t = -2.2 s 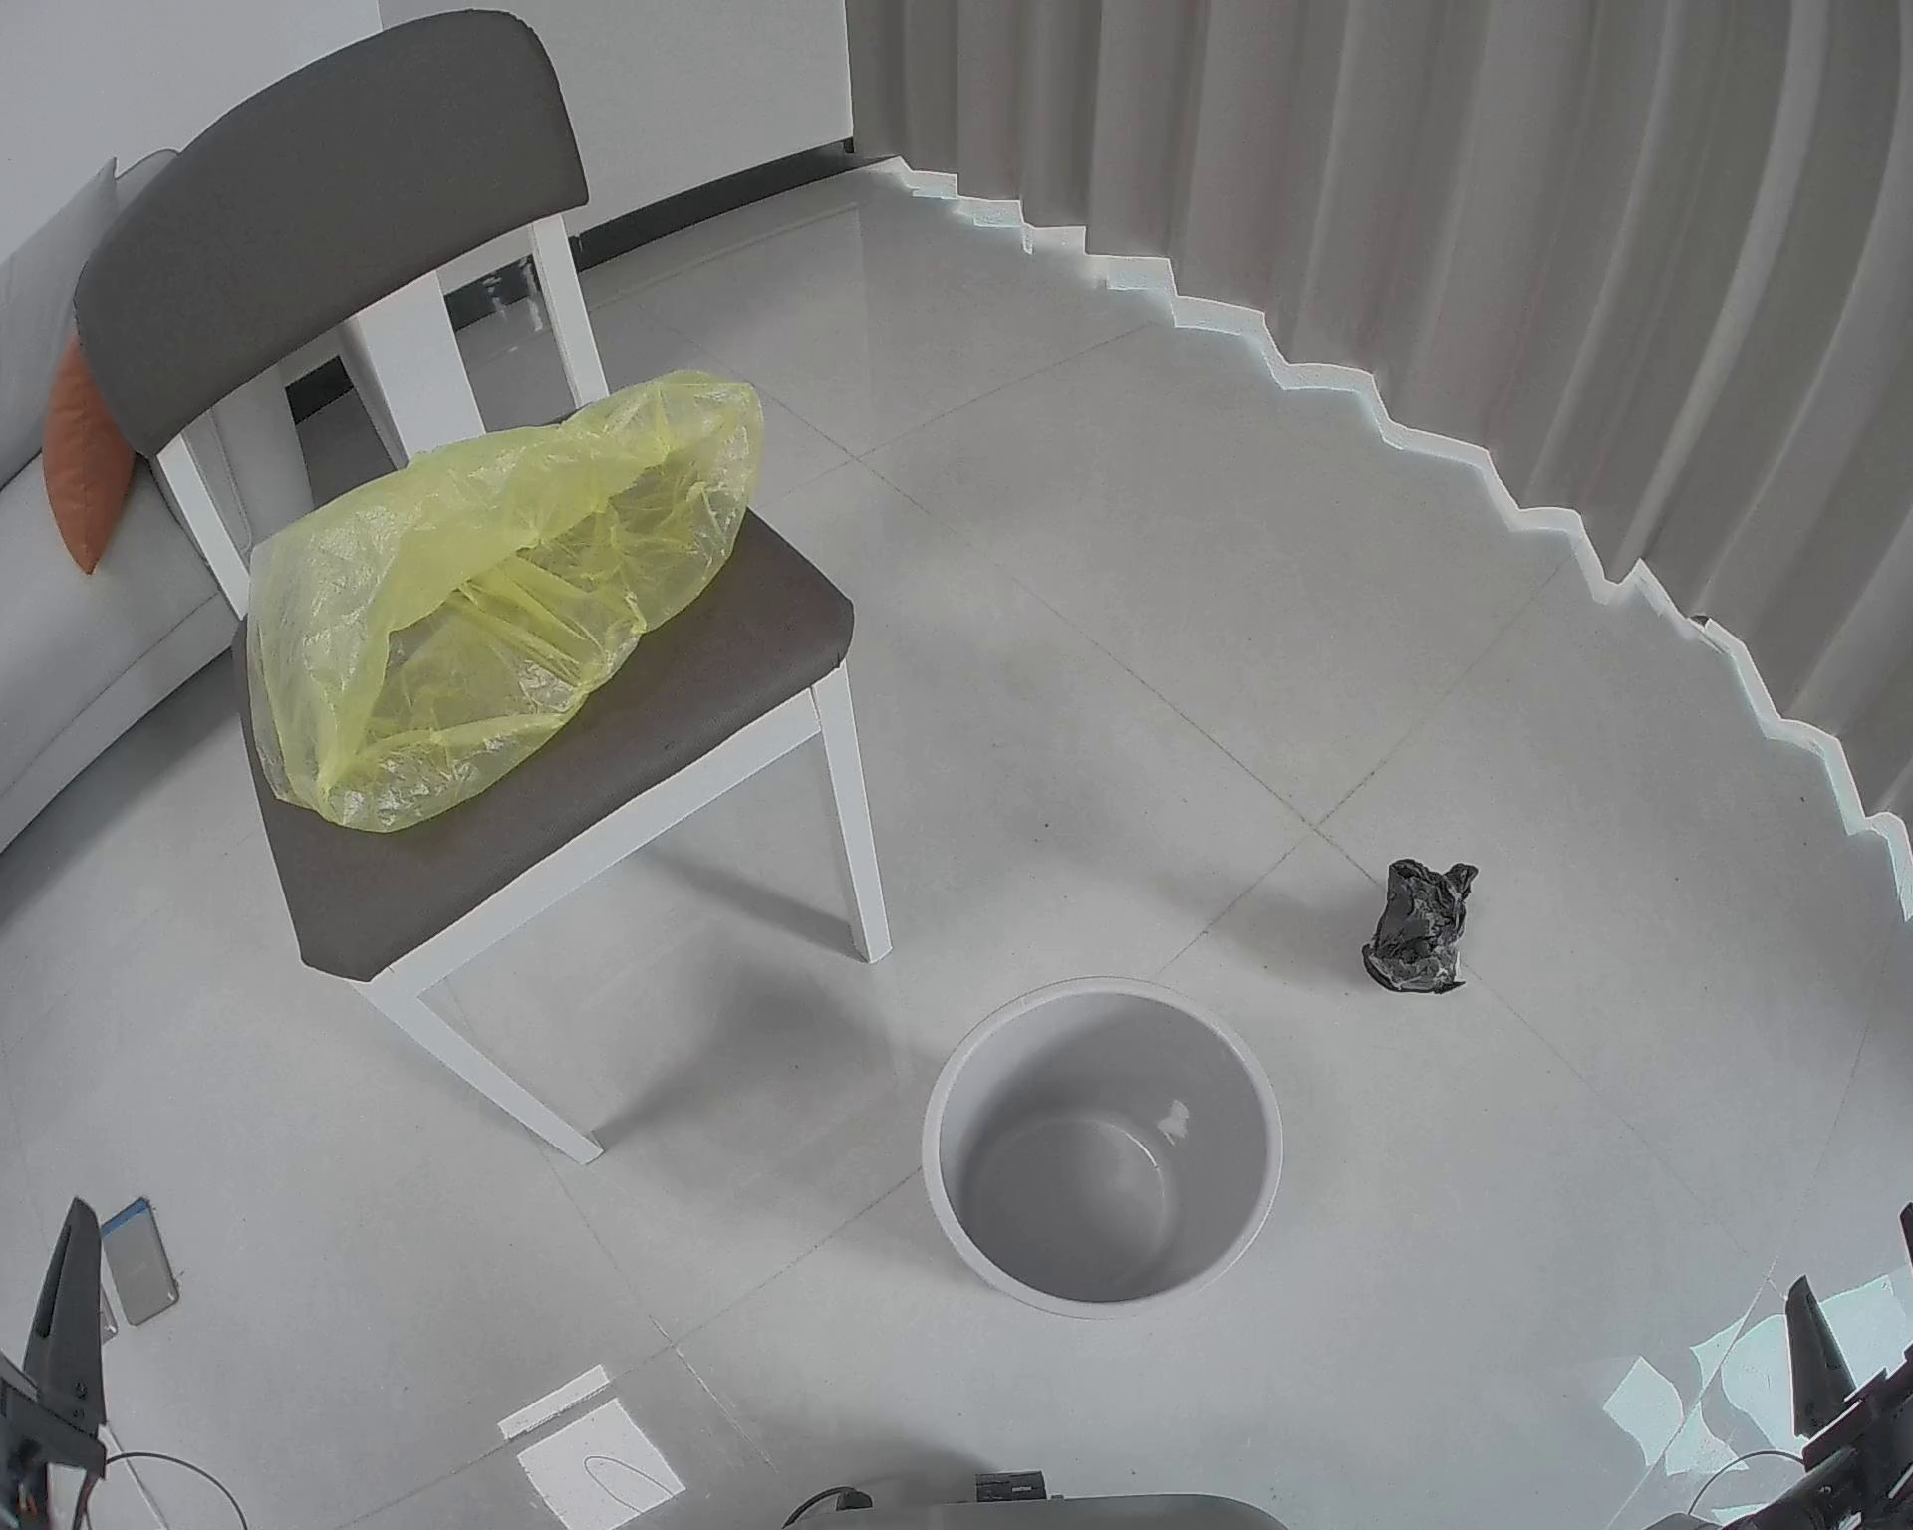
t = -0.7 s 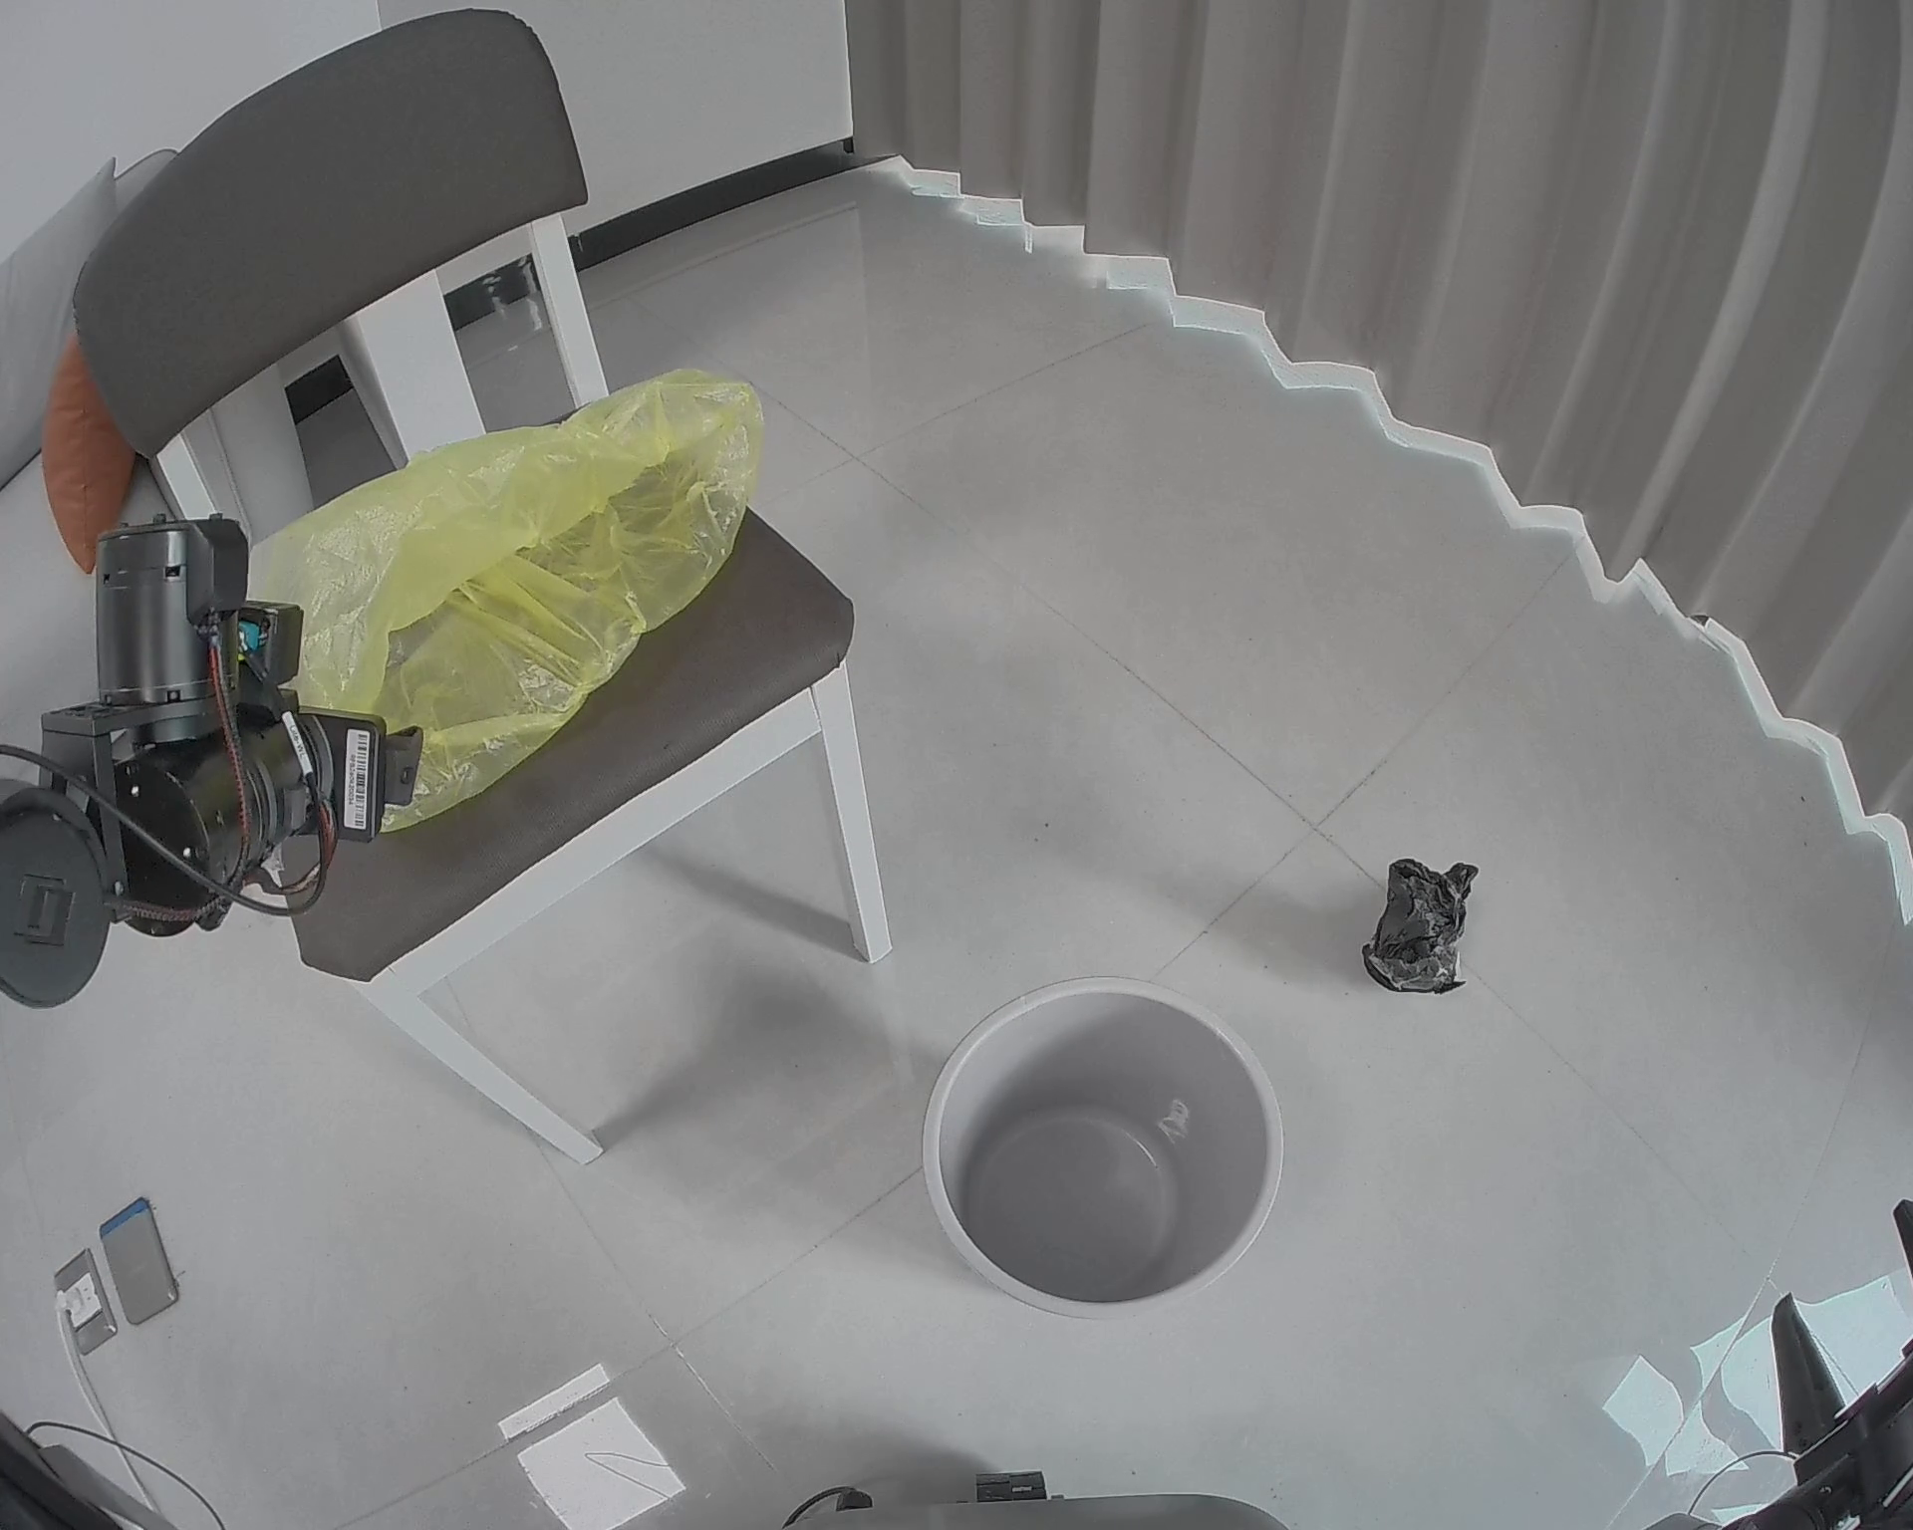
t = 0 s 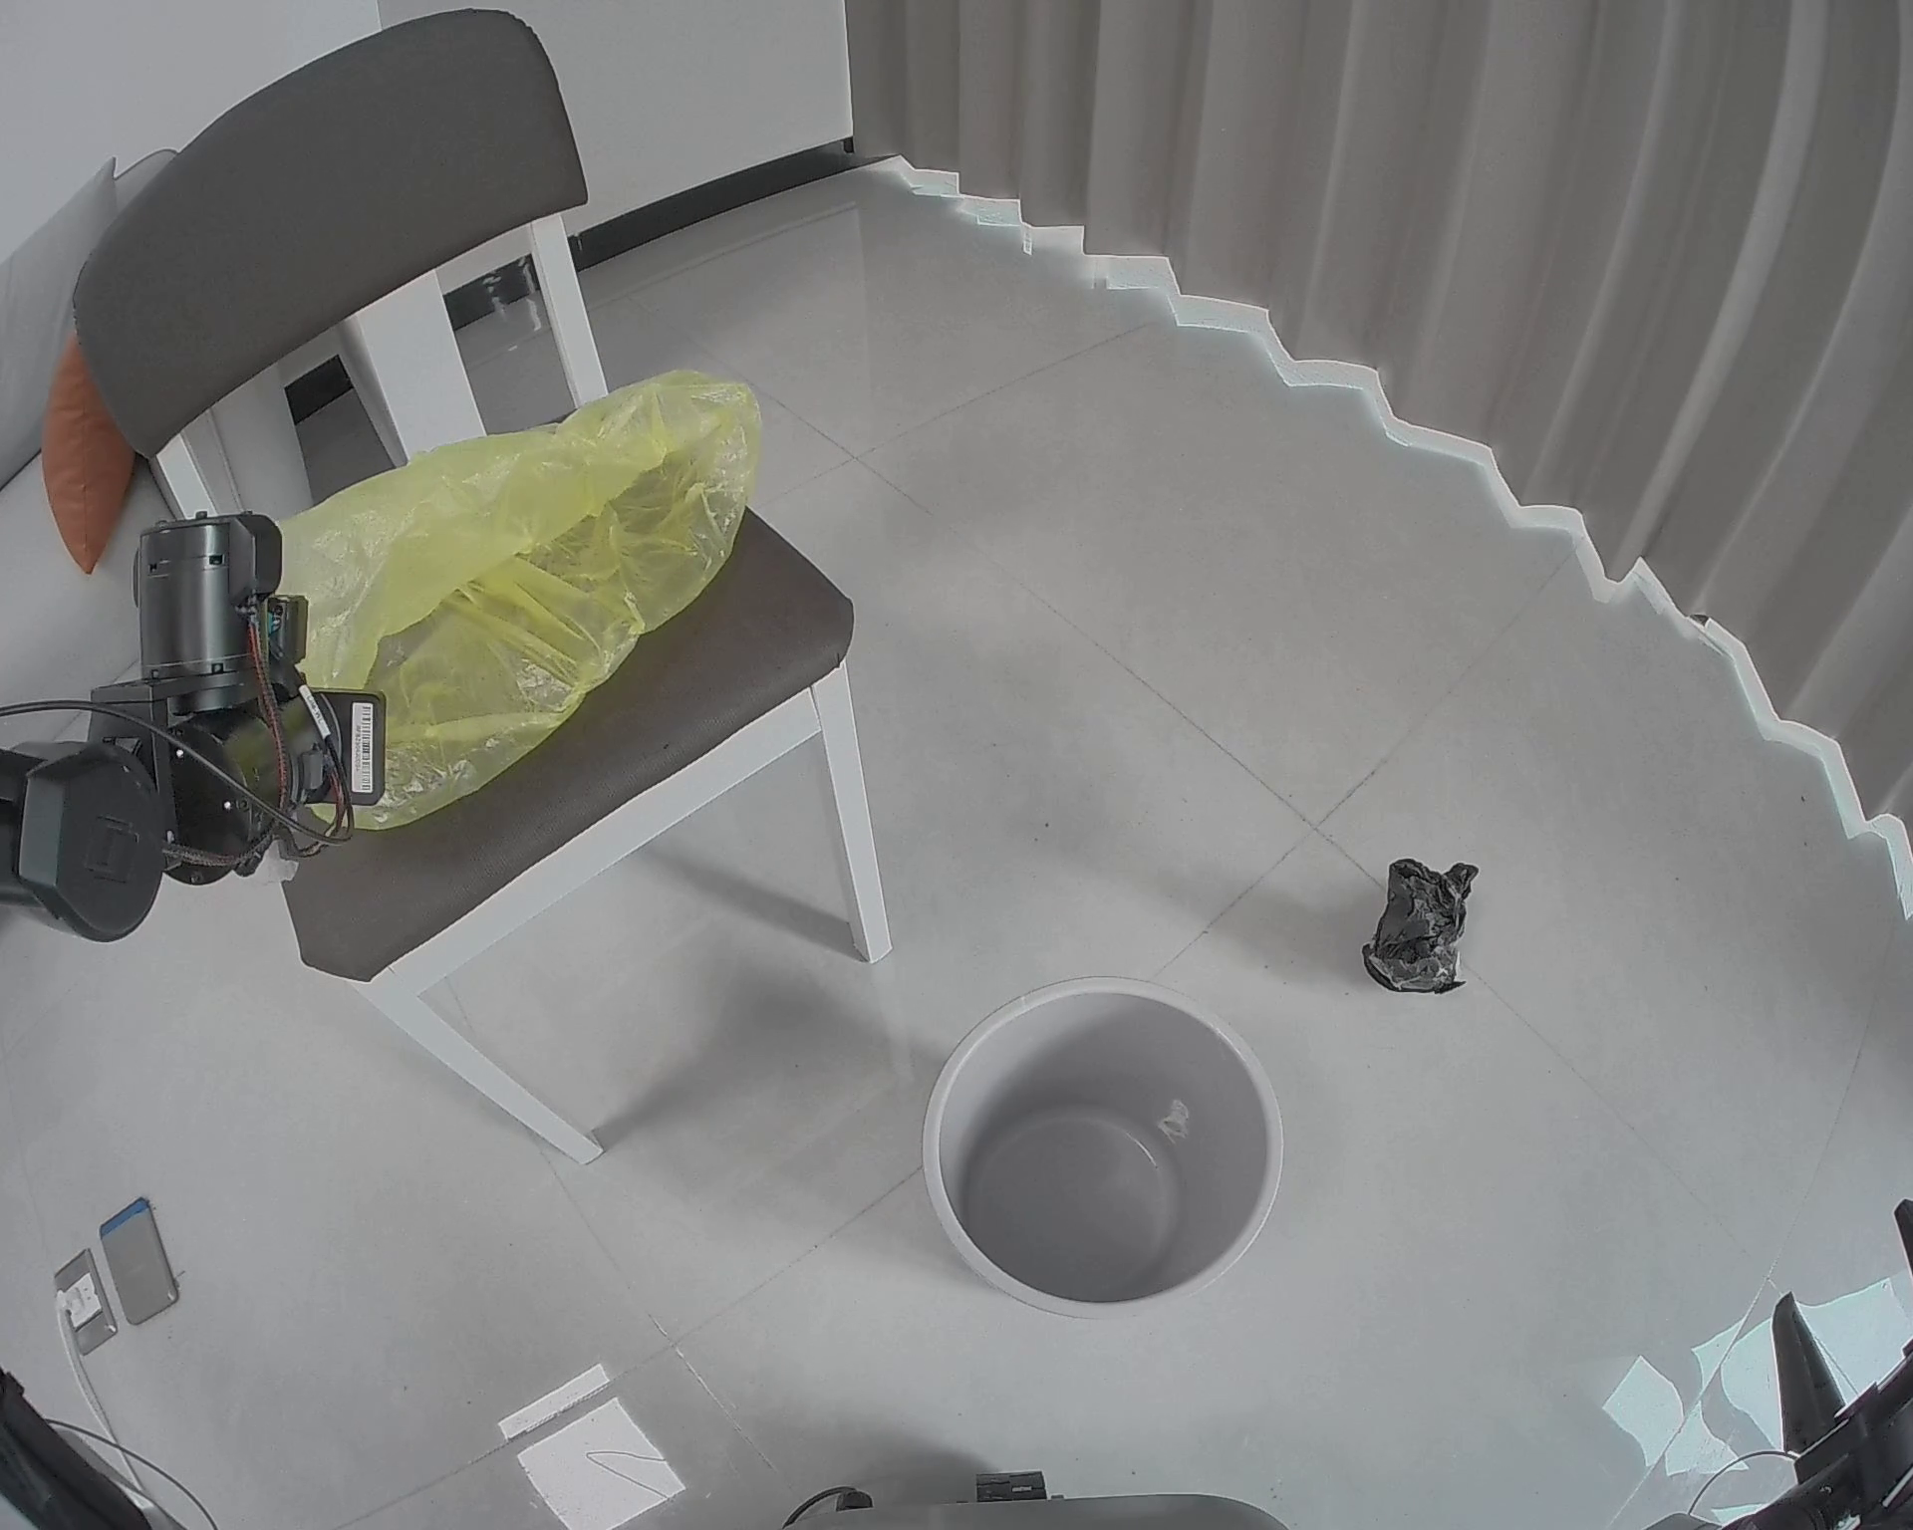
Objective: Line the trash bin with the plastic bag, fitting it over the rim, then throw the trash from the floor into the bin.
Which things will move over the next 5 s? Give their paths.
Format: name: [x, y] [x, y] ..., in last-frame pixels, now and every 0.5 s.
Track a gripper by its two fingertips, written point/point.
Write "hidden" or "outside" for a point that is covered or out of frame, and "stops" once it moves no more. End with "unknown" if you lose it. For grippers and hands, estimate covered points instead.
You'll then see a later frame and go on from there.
yellow plastic bag: [493, 595] [597, 581] [700, 567] [876, 592] [1056, 684] [1082, 759] [1100, 774] [1100, 765] [1090, 740] [1081, 721] [1110, 787]
robot's left gripper: [304, 724]/[353, 727] [367, 689]/[374, 689] [604, 597]/[613, 602] [782, 438]/[792, 449] [917, 562]/[928, 579] [994, 610]/[1004, 631] [1010, 630]/[1019, 652] [999, 549]/[1009, 570] [930, 469]/[940, 487] [952, 450]/[962, 468] [946, 529]/[958, 540]
robot's right gripper: [1793, 1294]/[1902, 1208] outside outside [1834, 705]/outside [1710, 686]/[1803, 654] [1586, 601]/[1686, 606] [1415, 649]/[1526, 649] [1367, 780]/[1477, 755] [1389, 820]/[1496, 783] [1371, 813]/[1414, 797] [1409, 854]/[1415, 852]

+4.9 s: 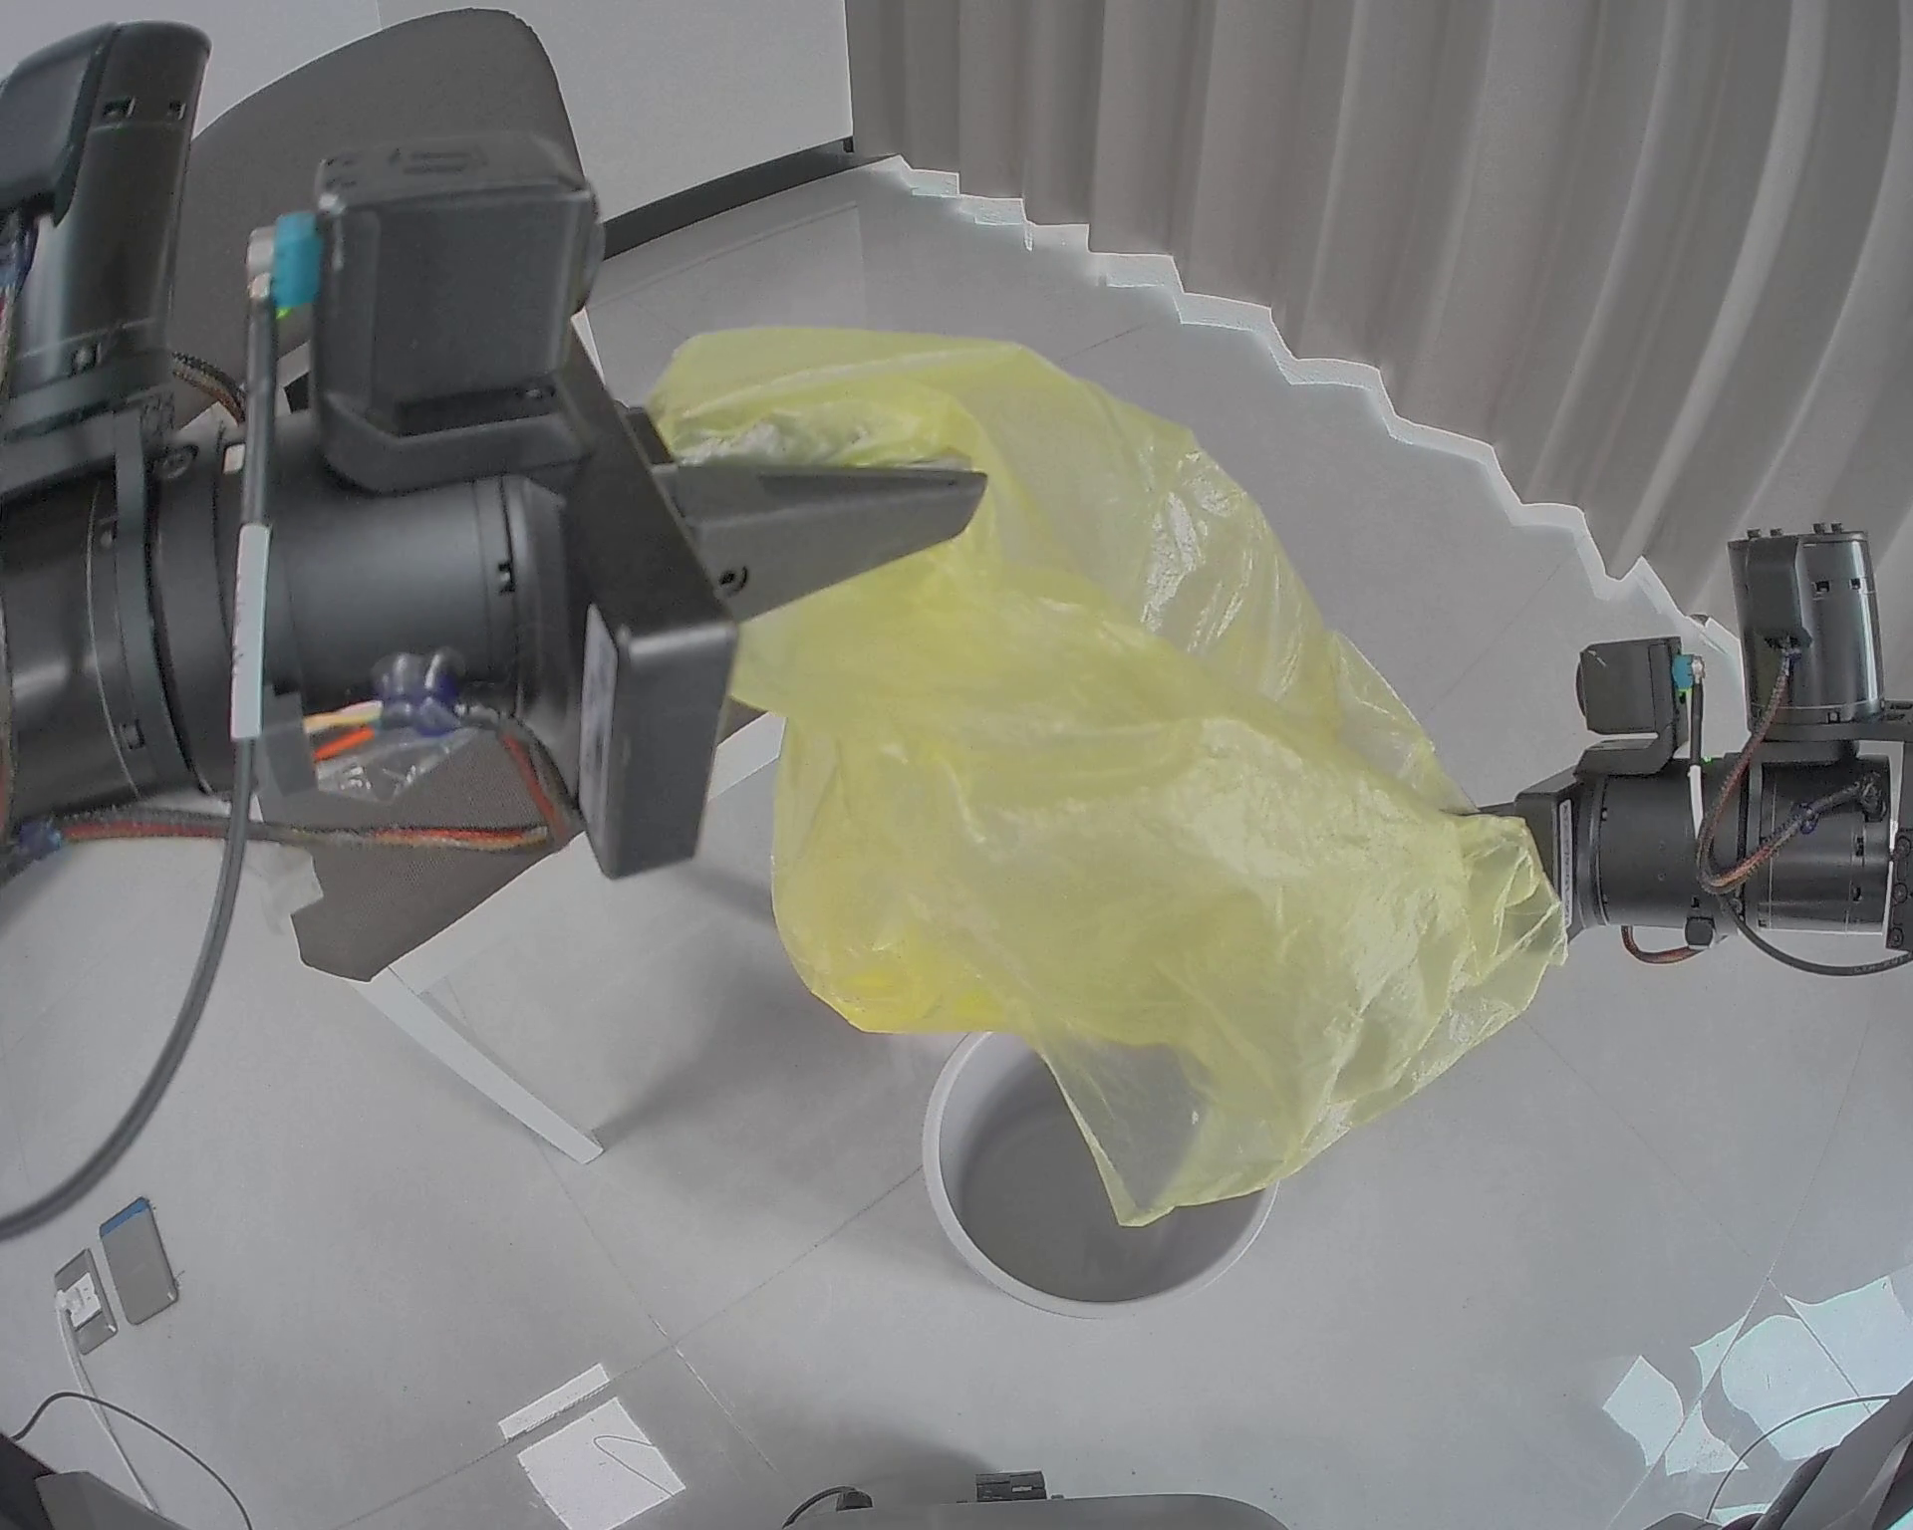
yellow plastic bag: [1103, 762] [1138, 887] [1163, 996] [1171, 1082] [1173, 1163] [1155, 1223] [1144, 1259] [1125, 1235] [1106, 1210] stops
robot's left gripper: [958, 499]/[970, 513] [939, 735]/[951, 743] [943, 1069]/[953, 1077] [1008, 1109]/[1017, 1116] [1021, 1190]/[1028, 1195] [998, 1261]/[1005, 1266] [988, 1329]/[995, 1334] [998, 1328]/[1006, 1334] [976, 1211]/[983, 1215] [928, 1195]/[935, 1199] [930, 1213]/[937, 1216]
robot's right gripper: [1395, 835]/[1400, 832] [1465, 859]/[1471, 857] [1422, 906]/[1429, 904] [1382, 979]/[1388, 976] [1350, 1044]/[1357, 1041] [1360, 1120]/[1366, 1117] [1382, 1179]/[1389, 1175] [1388, 1175]/[1394, 1171] [1337, 1126]/[1342, 1123] [1339, 1119]/[1345, 1116] [1336, 1093]/[1342, 1090]

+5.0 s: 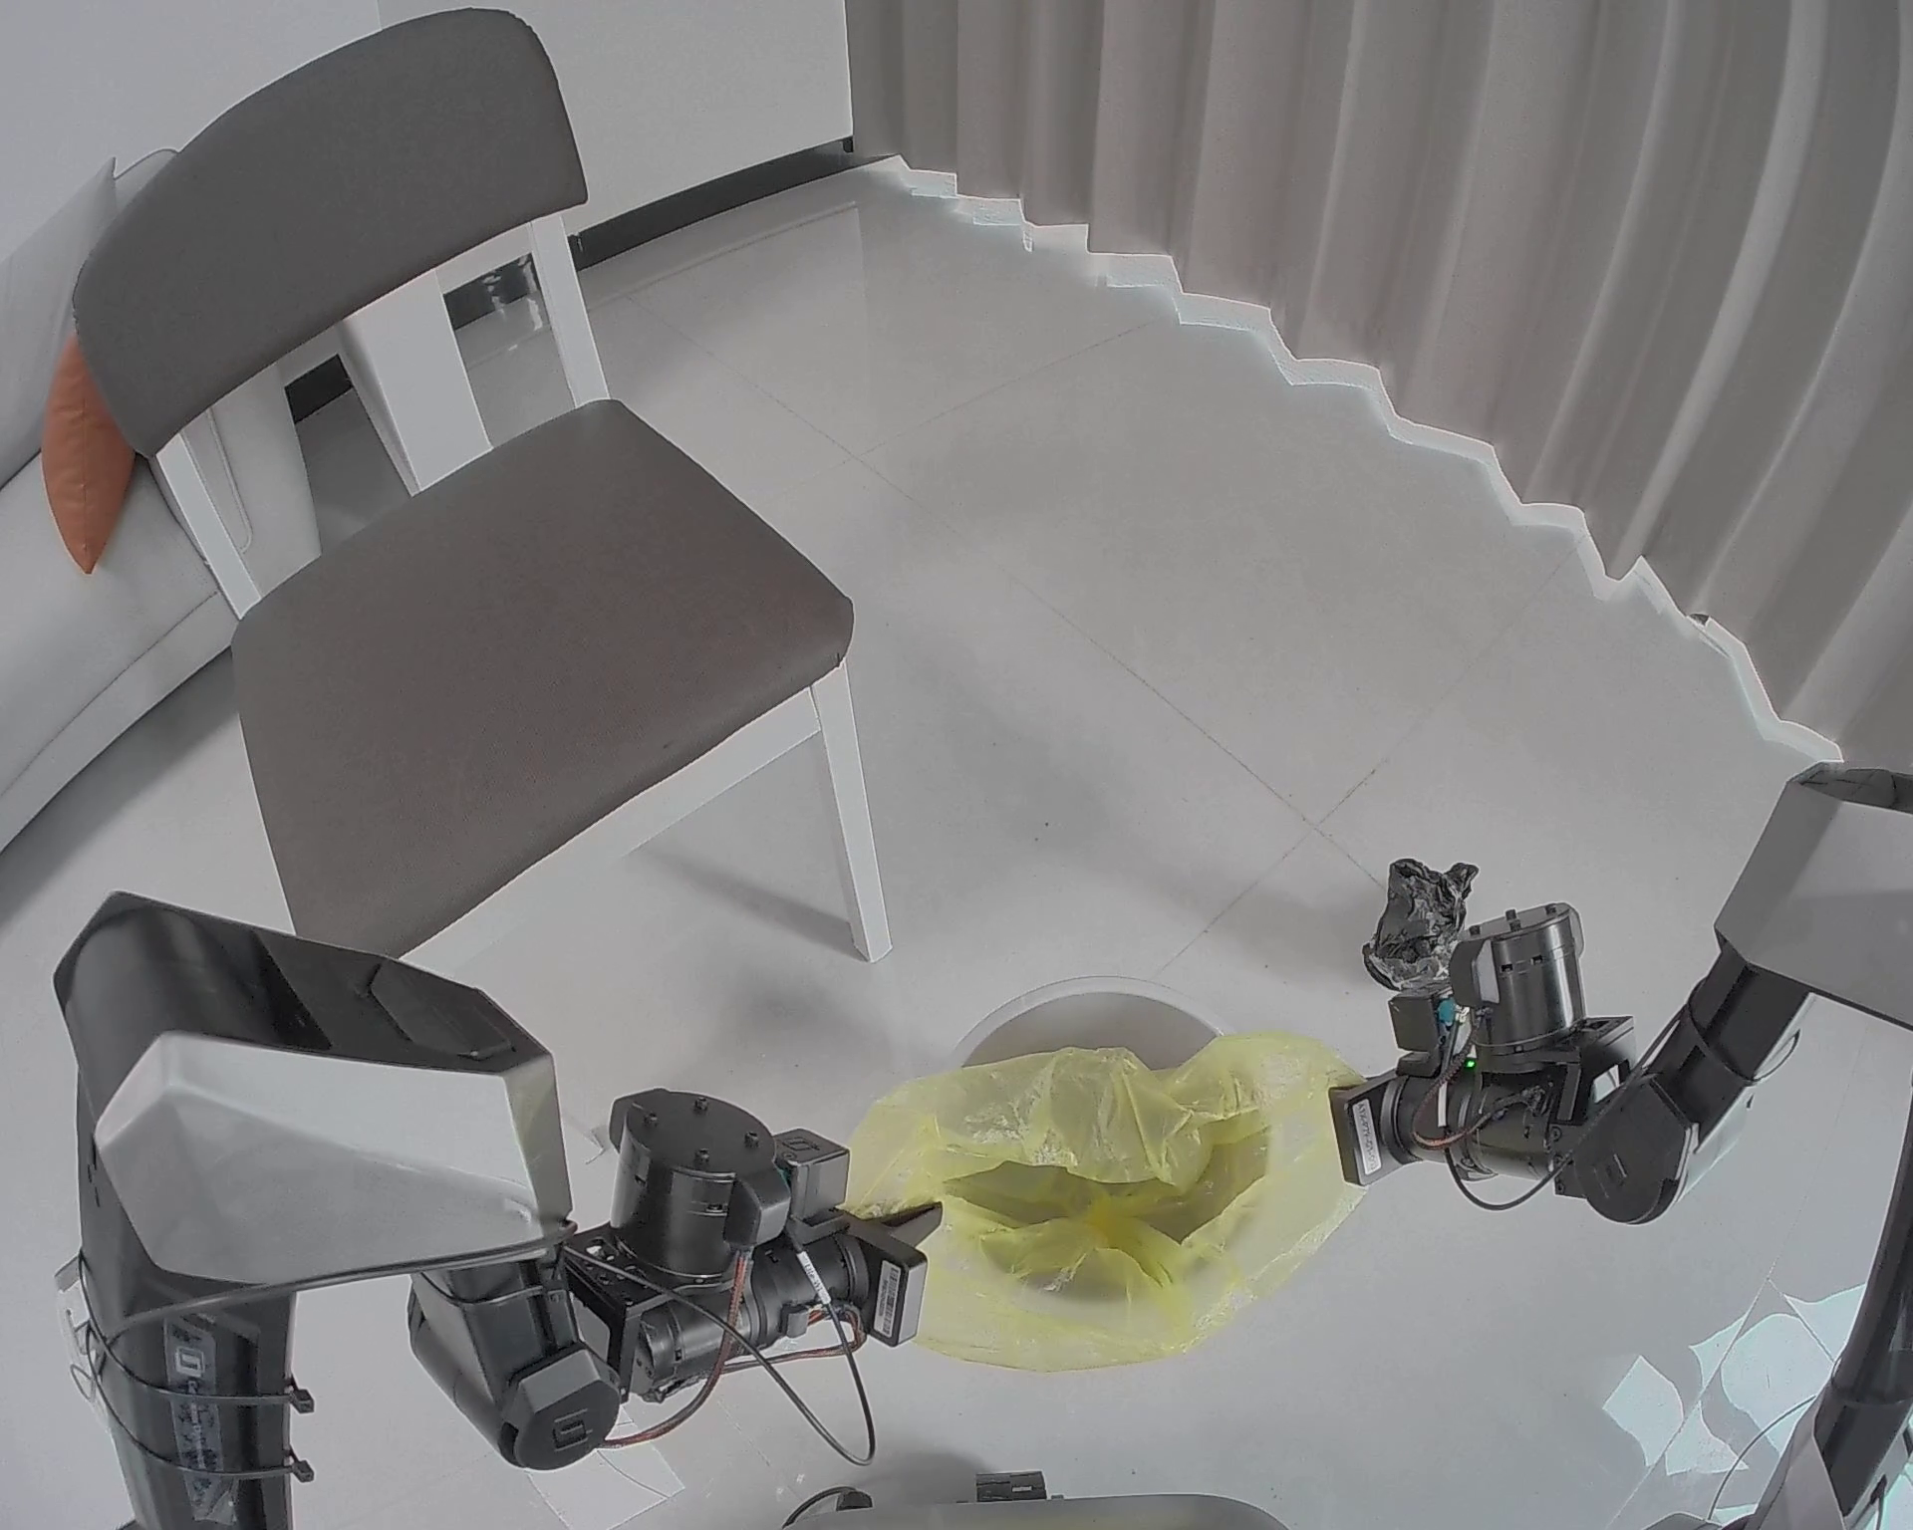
yellow plastic bag: [1103, 1198] [1090, 1168] [1086, 1165] [1099, 1163] [1098, 1162] [1102, 1156] [1095, 1153] [1084, 1153] stops
robot's left gripper: [930, 1213]/[937, 1216] [908, 1132]/[915, 1135] [881, 1122]/[887, 1125] [902, 1115]/[908, 1118] [917, 1102]/[923, 1105] [941, 1080]/[947, 1082] [861, 1067]/[988, 1119] [788, 1078]/[913, 1125] [777, 1047]/[900, 1085] [723, 1021]/[851, 1056] [720, 994]/[850, 1029]
robot's right gripper: [1336, 1093]/[1342, 1090] [1330, 1116]/[1336, 1113] [1336, 1124]/[1342, 1120] [1345, 1119]/[1351, 1116] [1324, 1139]/[1424, 1086] [1328, 1088]/[1445, 1029] [1315, 1056]/[1435, 995] [1223, 1054]/[1346, 983] [1184, 1080]/[1307, 1003] [1132, 1113]/[1253, 1023] [1091, 1118]/[1205, 1029]

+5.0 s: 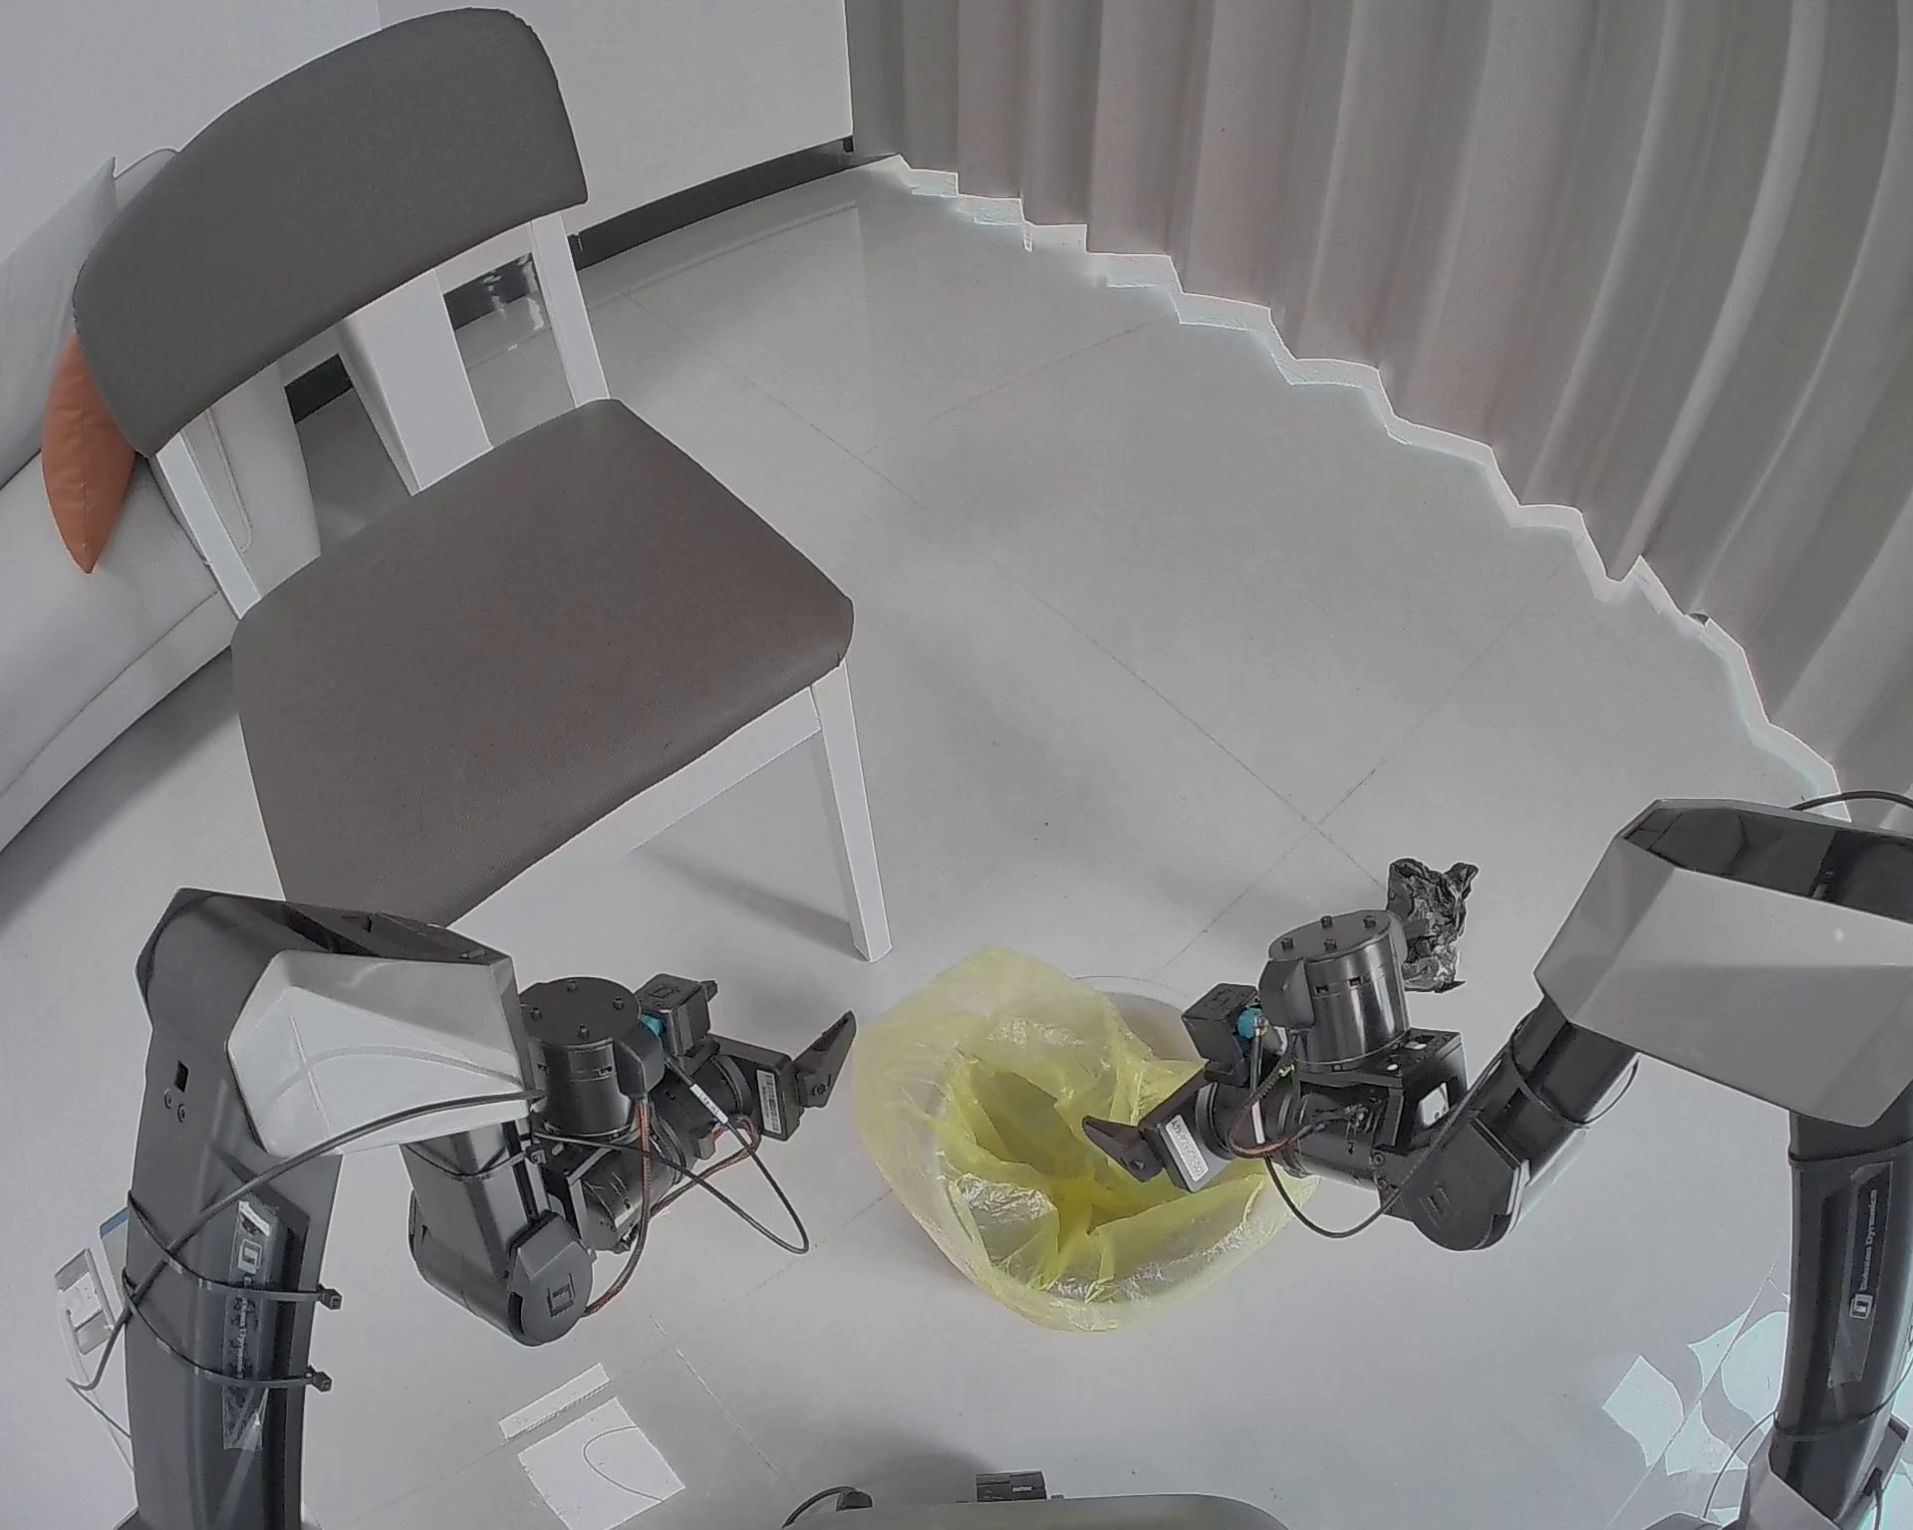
yellow plastic bag: [1079, 1147] [1079, 1144] [1086, 1134] [1100, 1123] [1105, 1115] [1102, 1122] [1098, 1137] [1078, 1149] stops
round gray trash bin: [1100, 1147] [1100, 1147] [1100, 1147] [1100, 1147] [1100, 1147] [1099, 1149] [1090, 1156] [1074, 1169] stops
robot's left gripper: [720, 994]/[850, 1029] [728, 1010]/[858, 1044] [739, 1012]/[871, 1049] [738, 1012]/[870, 1046] [738, 1013]/[870, 1047] [735, 1019]/[866, 1051] [739, 1025]/[870, 1056] [741, 1021]/[870, 1050] [746, 1013]/[872, 1039] [751, 1024]/[876, 1051] [758, 1033]/[882, 1061]
robot's right gripper: [1091, 1118]/[1205, 1029] [1135, 1079]/[1143, 1071] [1172, 1030]/[1177, 1025] [1195, 958]/[1200, 953] [1210, 926]/[1215, 921] [1188, 973]/[1193, 968] [1183, 997]/[1211, 972] [1190, 992]/[1293, 913] [1240, 1043]/[1345, 959] [1246, 1080]/[1349, 998] [1235, 1109]/[1332, 1034]

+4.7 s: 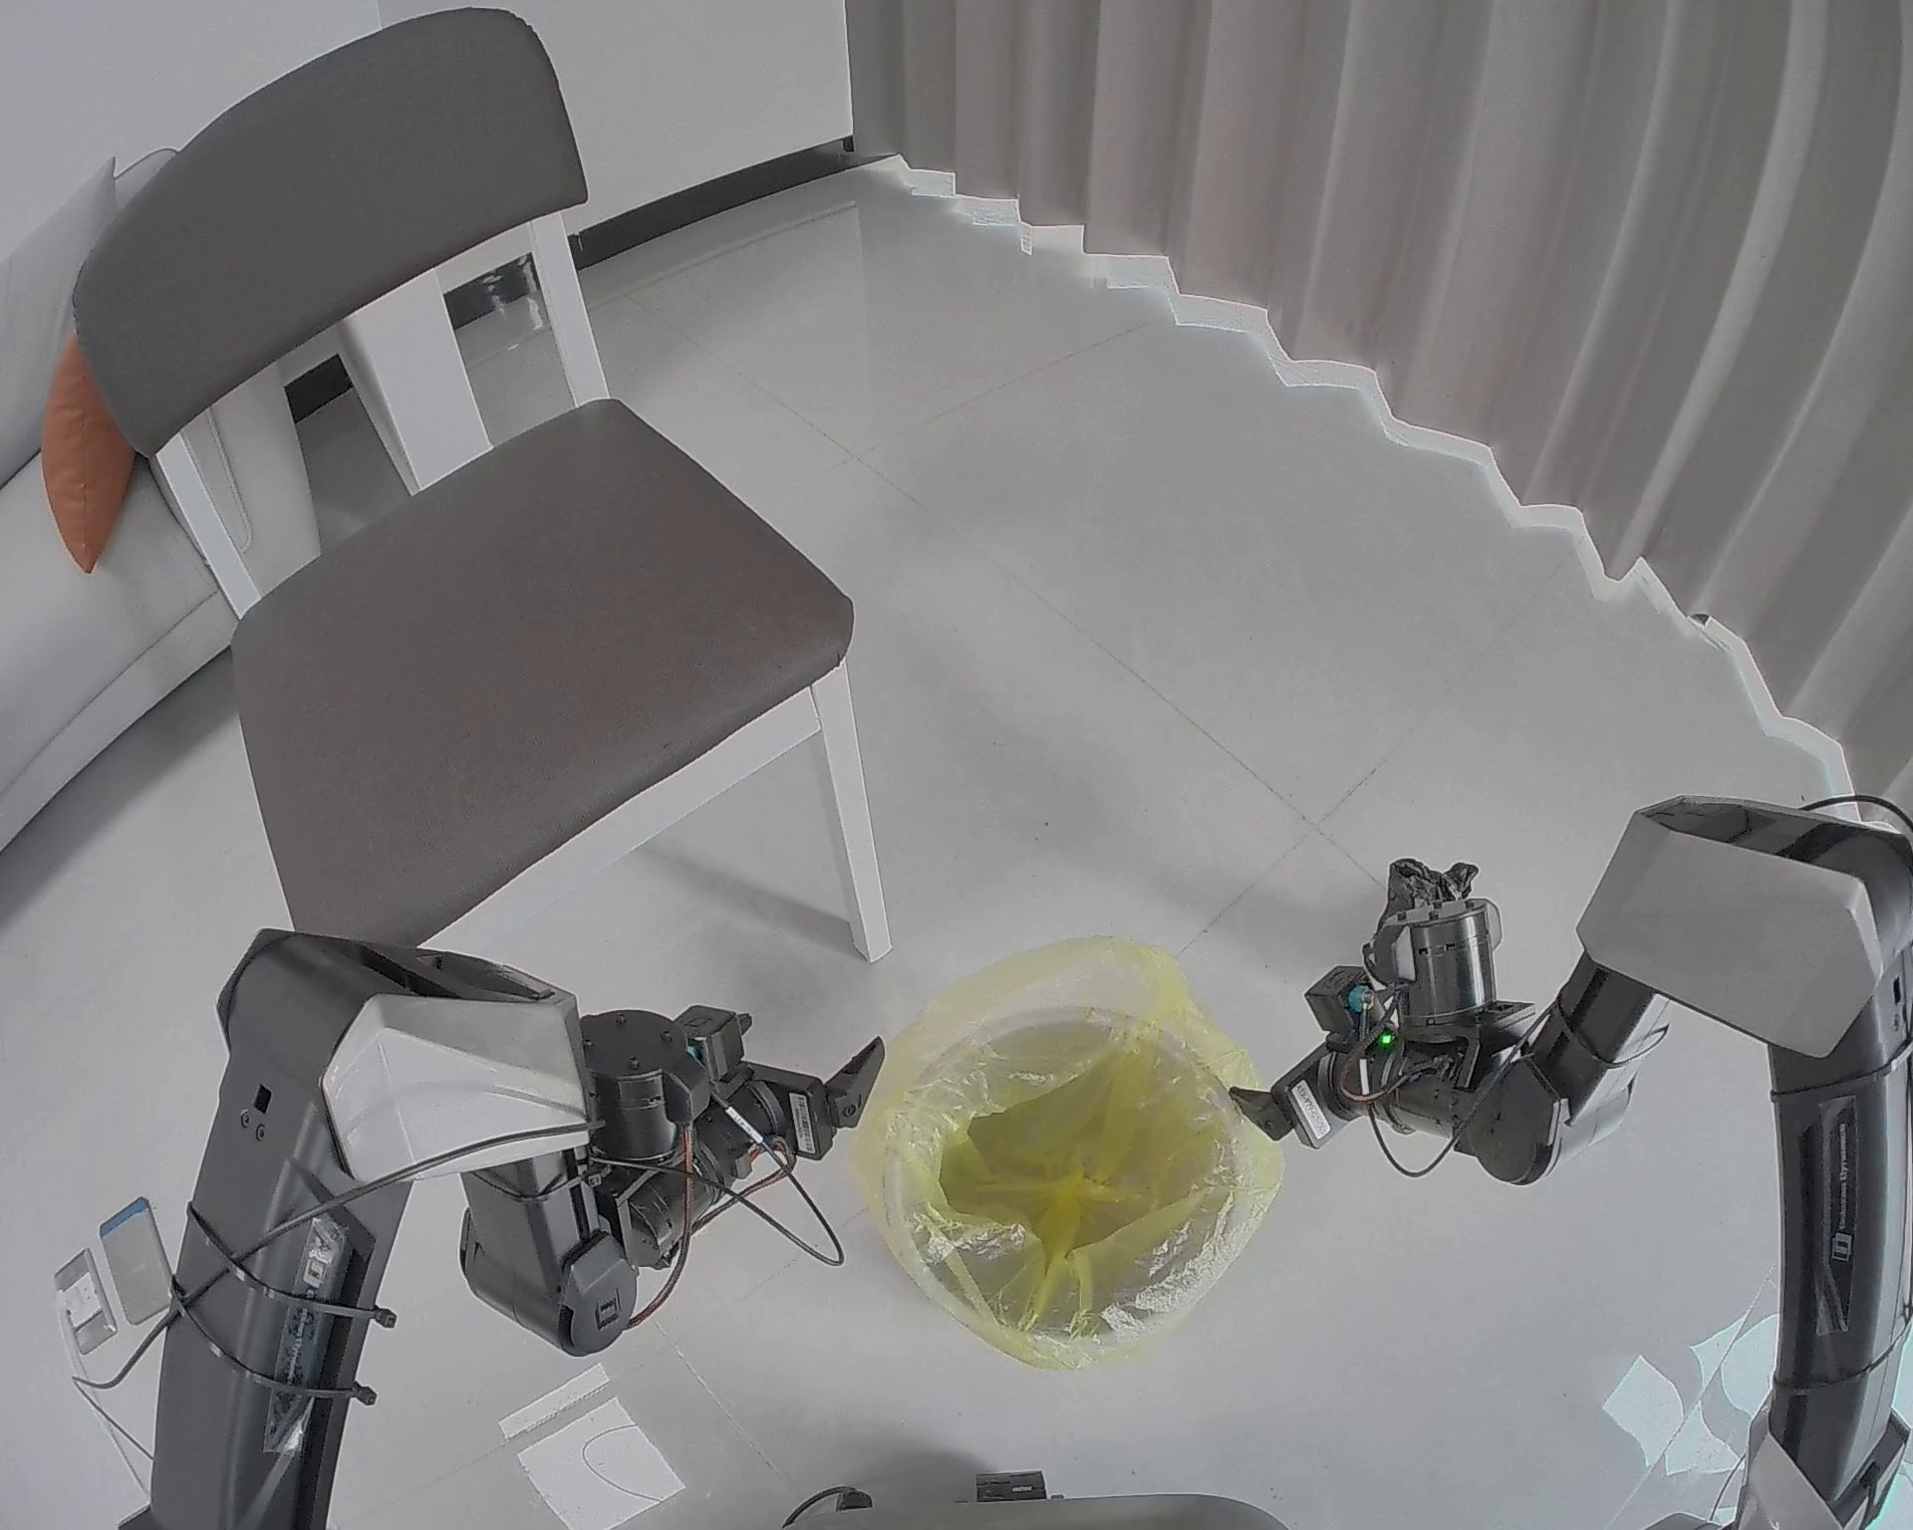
yellow plastic bag: [1070, 1153] [1064, 1158] [1061, 1165] [1060, 1175] [1058, 1185] stops
robot's left gripper: [754, 1026]/[879, 1053] [763, 1040]/[886, 1068] [782, 1056]/[903, 1086] [773, 1057]/[894, 1085] [769, 1058]/[891, 1087] [767, 1057]/[889, 1085] [763, 1024]/[887, 1052] [757, 1004]/[884, 1034] [681, 971]/[820, 1017] [583, 852]/[739, 891] [613, 815]/[771, 851]
robot's right gripper: [1238, 1087]/[1338, 1009] [1243, 1122]/[1340, 1046] [1263, 1009]/[1366, 936] [1161, 940]/[1272, 874] [1143, 982]/[1249, 919] [1148, 1025]/[1250, 964] [1272, 975]/[1376, 921] [1387, 948]/[1492, 899] [1428, 922]/[1537, 876] [1435, 914]/[1538, 873] [1396, 915]/[1493, 888]

